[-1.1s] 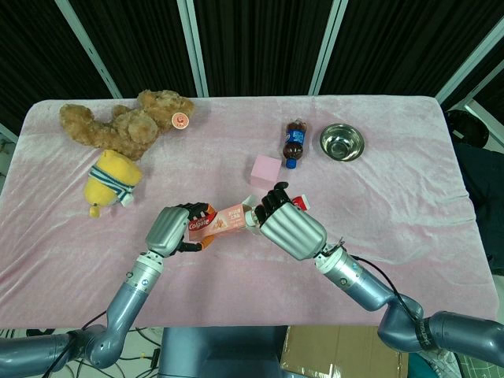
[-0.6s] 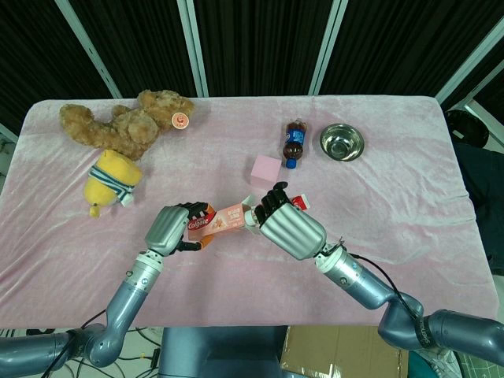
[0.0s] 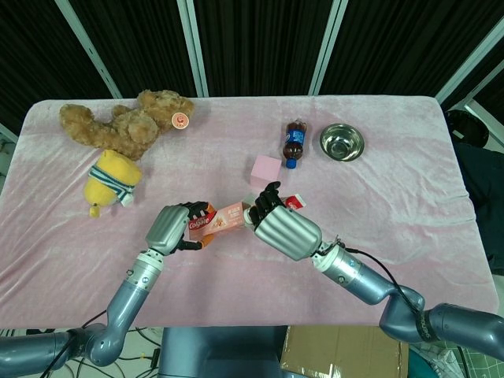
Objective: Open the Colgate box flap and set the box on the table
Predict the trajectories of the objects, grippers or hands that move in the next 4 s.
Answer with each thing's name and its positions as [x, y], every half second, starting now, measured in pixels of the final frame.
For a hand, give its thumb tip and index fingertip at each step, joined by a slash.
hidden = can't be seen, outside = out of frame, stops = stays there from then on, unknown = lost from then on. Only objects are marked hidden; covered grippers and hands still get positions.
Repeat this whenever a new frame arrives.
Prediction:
Colgate toothpaste box: [220, 220] [223, 221] [228, 216] [228, 215] [223, 206] [215, 197] [196, 218] [180, 232] [177, 235]
red toothpaste tube: [273, 209] [270, 211] [257, 211] [254, 206] [253, 199] hidden hidden hidden hidden
left robot hand: [213, 235]/[213, 210] [216, 236]/[217, 211] [222, 231]/[224, 207] [223, 231]/[221, 206] [220, 222]/[216, 196] [211, 214]/[203, 187] [186, 231]/[187, 209] [165, 246]/[171, 216] [158, 252]/[165, 211]
right robot hand: [261, 219]/[251, 214] [258, 220]/[248, 215] [249, 222]/[230, 204] [245, 216]/[216, 193] [256, 203]/[227, 170] [270, 193]/[240, 151] [293, 194]/[269, 153] [317, 205]/[296, 165] [335, 214]/[317, 175]

